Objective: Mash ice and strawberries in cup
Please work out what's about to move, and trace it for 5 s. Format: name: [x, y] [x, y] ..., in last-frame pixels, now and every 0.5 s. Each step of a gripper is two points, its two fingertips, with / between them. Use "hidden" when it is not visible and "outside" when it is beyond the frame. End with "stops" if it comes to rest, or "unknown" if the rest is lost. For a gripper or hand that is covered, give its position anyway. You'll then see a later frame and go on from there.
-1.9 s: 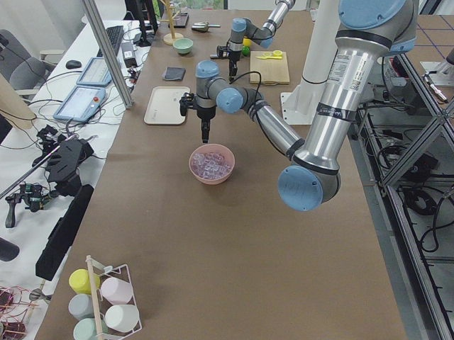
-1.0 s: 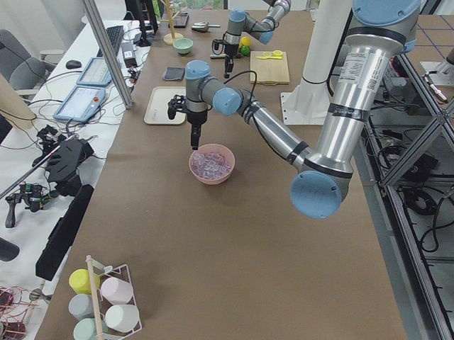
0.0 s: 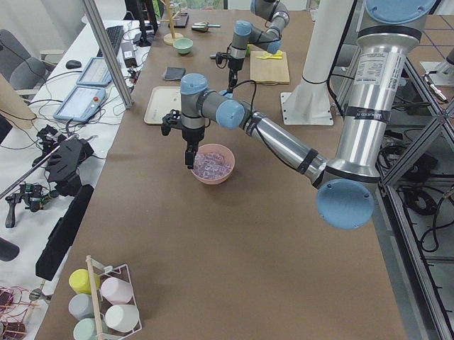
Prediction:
robot's left gripper: [191, 169]/[195, 152] [192, 170]/[196, 154] [193, 169]/[197, 153] [195, 169]/[198, 151] [188, 185]/[194, 165] [182, 203]/[193, 182] [182, 202]/[193, 181] [182, 201]/[192, 180] [182, 199]/[193, 178] [187, 200]/[198, 179] [187, 204]/[197, 182]
robot's right gripper: [230, 93]/[229, 90] [227, 95]/[227, 92] [226, 94]/[225, 89] [220, 75]/[220, 68] [219, 55]/[218, 48] [220, 50]/[219, 42] [220, 54]/[218, 47] [216, 58]/[215, 53] [217, 59]/[216, 56] [213, 52]/[212, 50] [210, 47]/[209, 46]

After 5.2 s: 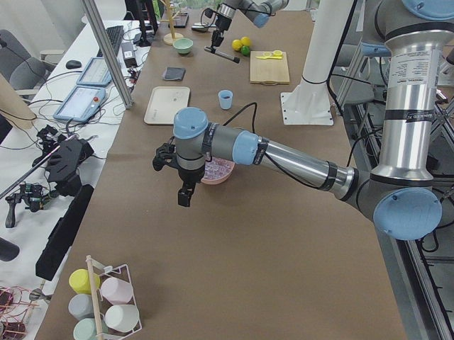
metal muddler with black tip: [222, 55] [224, 62] [227, 70] [224, 75] [221, 78] [218, 82] [216, 79] [214, 75] [215, 79] stops
robot's right gripper: [211, 52]/[210, 51] [220, 59]/[219, 58] [219, 64]/[217, 63] [212, 66]/[210, 65] [207, 68]/[205, 67] [209, 75]/[207, 74] [210, 77]/[208, 75] [206, 66]/[204, 65] [207, 70]/[205, 69] [209, 76]/[207, 75] [209, 76]/[207, 74]

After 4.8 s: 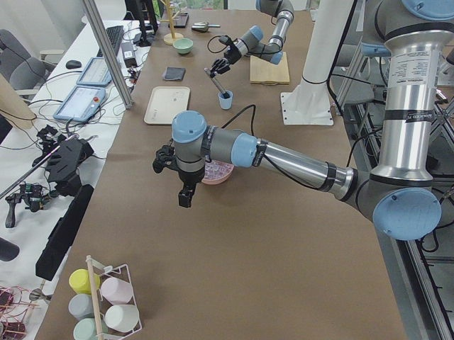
metal muddler with black tip: [217, 84] [212, 76] [213, 65] [215, 53] [217, 45] [219, 48] [220, 52] [221, 55] stops
robot's left gripper: [188, 205]/[198, 184] [187, 203]/[197, 182] [188, 204]/[197, 182] [187, 207]/[195, 185] [187, 206]/[195, 184] [187, 201]/[195, 180] [188, 200]/[195, 178] [188, 200]/[196, 178] [185, 200]/[193, 178] [173, 195]/[180, 173] [171, 224]/[181, 199]
robot's right gripper: [209, 77]/[207, 75] [205, 69]/[203, 68] [196, 55]/[195, 54] [201, 46]/[200, 44] [207, 47]/[207, 45] [209, 54]/[209, 52] [213, 54]/[213, 52] [211, 54]/[212, 48] [204, 39]/[206, 34] [204, 14]/[205, 9] [215, 2]/outside

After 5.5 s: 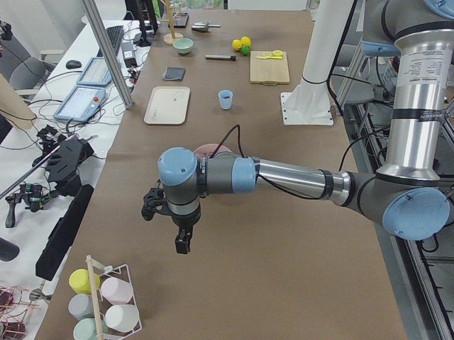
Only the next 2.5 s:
robot's left gripper: [186, 249]/[193, 222] [191, 260]/[198, 233] [191, 260]/[197, 232] [191, 257]/[197, 230] [190, 255]/[196, 228] [191, 259]/[197, 231]

